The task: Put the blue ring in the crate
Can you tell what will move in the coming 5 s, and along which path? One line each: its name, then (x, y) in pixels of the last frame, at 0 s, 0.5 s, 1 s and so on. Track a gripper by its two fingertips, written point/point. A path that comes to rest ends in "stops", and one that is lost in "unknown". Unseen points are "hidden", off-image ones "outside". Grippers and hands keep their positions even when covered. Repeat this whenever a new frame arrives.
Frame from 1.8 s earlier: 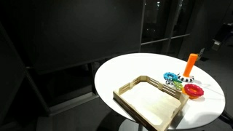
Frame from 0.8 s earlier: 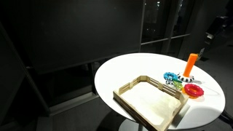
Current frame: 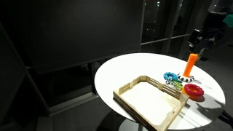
gripper: (207, 50)/(192, 52) (205, 56)/(189, 57) (206, 59)/(188, 59) (203, 64)/(185, 62) (196, 66)/(179, 63) (190, 70)/(175, 67) (190, 75)/(175, 72) (189, 78)/(175, 75) (189, 78)/(174, 75) (187, 79)/(173, 75) (185, 81)/(172, 77)

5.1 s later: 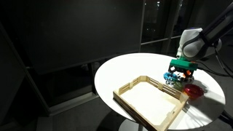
blue ring: (170, 76) (171, 76) (168, 73) (168, 69) (171, 66) (173, 65) (171, 66) (164, 67) (156, 69) (151, 74) (150, 80)
gripper: (184, 81)/(172, 77) (179, 79)/(174, 78) (175, 76)/(171, 74) (174, 72)/(169, 71) (181, 68)/(175, 67) (182, 67)/(177, 66) (180, 68)/(175, 68) (173, 68)/(168, 67) (164, 70)/(159, 69) (159, 74)/(154, 73) (157, 80)/(152, 80)

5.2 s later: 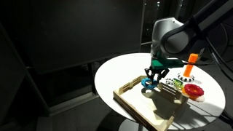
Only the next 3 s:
blue ring: (150, 83) (149, 88) (150, 88) stops
gripper: (157, 83)/(152, 83) (157, 86)/(152, 87) (158, 86)/(151, 87) (159, 82)/(146, 83) (160, 73)/(146, 73) (166, 65)/(152, 64) (177, 58)/(163, 58)

